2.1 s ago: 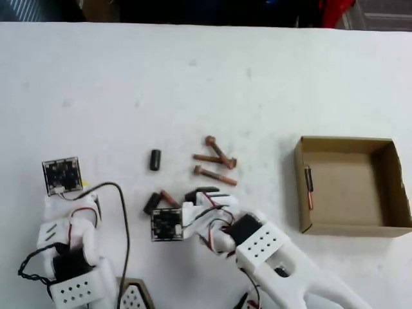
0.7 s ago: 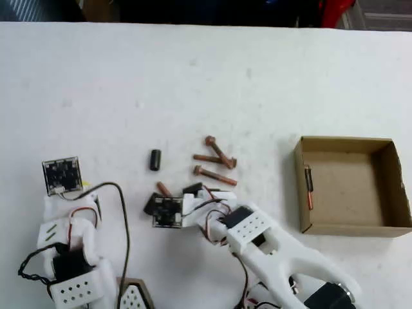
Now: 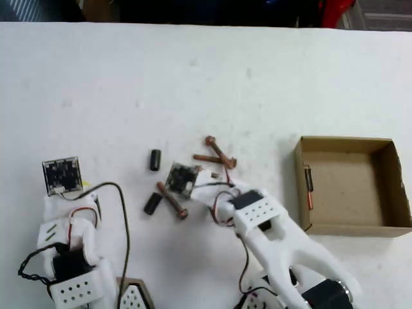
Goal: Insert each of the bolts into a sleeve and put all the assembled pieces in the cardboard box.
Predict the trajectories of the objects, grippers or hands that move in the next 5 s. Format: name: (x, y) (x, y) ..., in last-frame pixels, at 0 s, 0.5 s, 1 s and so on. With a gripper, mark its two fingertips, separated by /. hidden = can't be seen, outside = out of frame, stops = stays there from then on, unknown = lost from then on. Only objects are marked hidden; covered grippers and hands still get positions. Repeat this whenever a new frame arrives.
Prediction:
black sleeve: hidden hidden hidden (249, 158) (248, 153) (247, 152) (247, 148) (249, 143) hidden hidden hidden
left gripper: (75, 182)/(79, 181) (75, 182)/(79, 181) (75, 182)/(79, 181) (75, 182)/(80, 181) (75, 182)/(80, 181) (75, 182)/(80, 181) (75, 182)/(80, 181) (85, 182)/(89, 181) (99, 183)/(104, 183) (99, 184)/(104, 185) (99, 173)/(103, 175)
right gripper: (210, 189)/(214, 178) (225, 167)/(232, 158) (233, 164)/(241, 157) (242, 160)/(251, 155) (242, 154)/(253, 149) (241, 153)/(251, 148) (242, 149)/(252, 144) (253, 136)/(264, 131) (271, 137)/(282, 131) (267, 166)/(279, 161) (261, 177)/(273, 172)

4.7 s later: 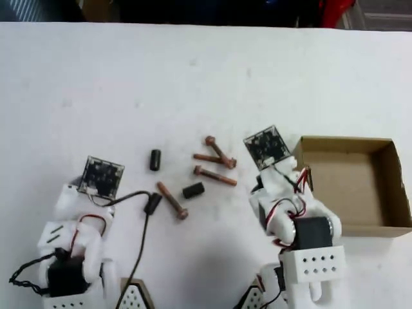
left gripper: (99, 184)/(103, 185) (99, 166)/(103, 169) (111, 164)/(115, 167) (123, 161)/(126, 165) (137, 167)/(137, 180) (145, 176)/(137, 196) (162, 189)/(151, 209) (170, 192)/(159, 211) (173, 198)/(163, 217) (174, 200)/(164, 218) (176, 201)/(165, 218)
right gripper: (262, 177)/(274, 172) (261, 176)/(273, 172) (260, 176)/(273, 172) (260, 176)/(272, 171) (263, 172)/(276, 169) (268, 170)/(280, 167) (268, 170)/(280, 167) (275, 169)/(287, 167) stops

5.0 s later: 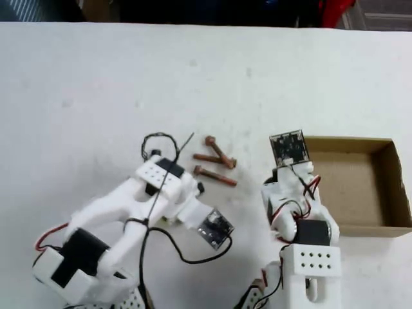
black sleeve: hidden hidden hidden hidden (254, 173) (221, 180) (207, 167) (207, 163) (212, 164) (208, 163) (206, 156)
copper-colored bolt: hidden hidden hidden hidden hidden hidden (144, 115) (143, 118) (142, 113) (166, 107) (178, 112)
black sleeve: (193, 190) hidden hidden hidden (200, 182) stops
left gripper: (176, 201)/(165, 218) (180, 201)/(173, 210) (189, 195)/(183, 203) (175, 179)/(172, 188) (161, 163)/(162, 173) (150, 144)/(156, 151) (141, 118)/(150, 119) (138, 112)/(150, 114) (136, 105)/(151, 108) (160, 99)/(177, 102) (171, 104)/(188, 107)
right gripper: (276, 169)/(288, 167) (276, 169)/(288, 167) (276, 169)/(288, 167) (262, 170)/(274, 166) (248, 171)/(261, 166) (215, 179)/(227, 174) (200, 169)/(213, 162) (199, 165)/(213, 159) (203, 165)/(219, 158) (199, 164)/(215, 157) (196, 156)/(213, 149)

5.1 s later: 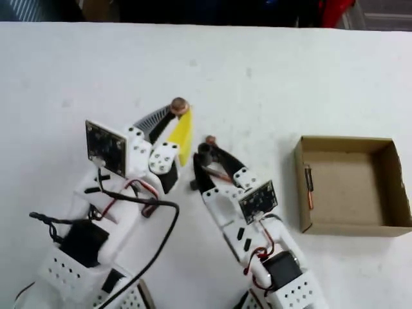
black sleeve: (205, 154) hidden hidden hidden hidden hidden hidden hidden (205, 157) (239, 149) (286, 149)
copper-colored bolt: (180, 113) (198, 122) (198, 123) (198, 126) (199, 132) (201, 138) (203, 145) (202, 151) (205, 155) (239, 147) (287, 147)
left gripper: (173, 106)/(189, 108) (190, 115)/(208, 119) (190, 116)/(208, 120) (190, 118)/(207, 123) (192, 125)/(209, 129) (195, 131)/(211, 136) (195, 135)/(212, 141) (188, 129)/(215, 140) (173, 109)/(205, 120) (117, 113)/(121, 114) (99, 136)/(103, 138)
right gripper: (196, 154)/(213, 147) (194, 156)/(210, 150) (194, 157)/(210, 151) (196, 155)/(211, 149) (196, 155)/(212, 149) (196, 155)/(212, 149) (196, 155)/(213, 149) (196, 155)/(213, 149) (196, 156)/(213, 148) (230, 146)/(248, 142) (274, 144)/(297, 142)

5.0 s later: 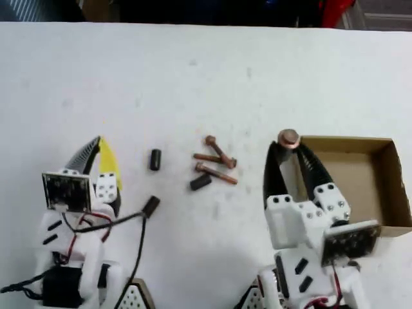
black sleeve: (286, 149) (306, 115) hidden (316, 177) hidden hidden (317, 178) stops
copper-colored bolt: (287, 147) (306, 117) (332, 144) (317, 183) hidden hidden (318, 185) stops
left gripper: (99, 136)/(103, 138) (103, 157)/(107, 157) (108, 172)/(113, 173) (111, 182)/(116, 182) (106, 182)/(111, 182) (101, 183)/(106, 183) (90, 184)/(95, 184) (75, 187)/(80, 186) (64, 191)/(69, 189) (57, 193)/(62, 191) (55, 194)/(59, 192)
right gripper: (274, 144)/(297, 142) (297, 113)/(315, 113) (326, 139)/(339, 140) (311, 175)/(324, 177) (286, 167)/(299, 165) (262, 159)/(274, 154) (221, 165)/(235, 156) (183, 183)/(198, 172) (163, 194)/(181, 186) (151, 199)/(172, 199) (147, 201)/(168, 204)

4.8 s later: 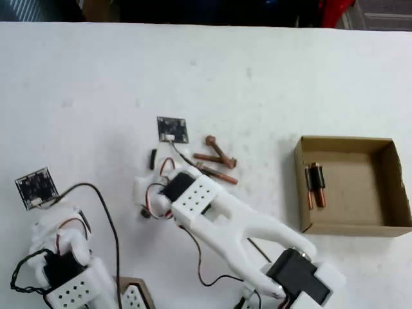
black sleeve: (150, 207) hidden hidden hidden hidden (150, 208) hidden (155, 214) (157, 215) (159, 216) hidden
right gripper: (147, 200)/(169, 203) (146, 203)/(167, 206) (144, 206)/(165, 209) (144, 204)/(164, 211) (145, 202)/(164, 211) (147, 203)/(164, 210) (149, 208)/(164, 213) (151, 210)/(163, 214) (152, 212)/(164, 215) (161, 209)/(172, 208) (171, 201)/(182, 198)

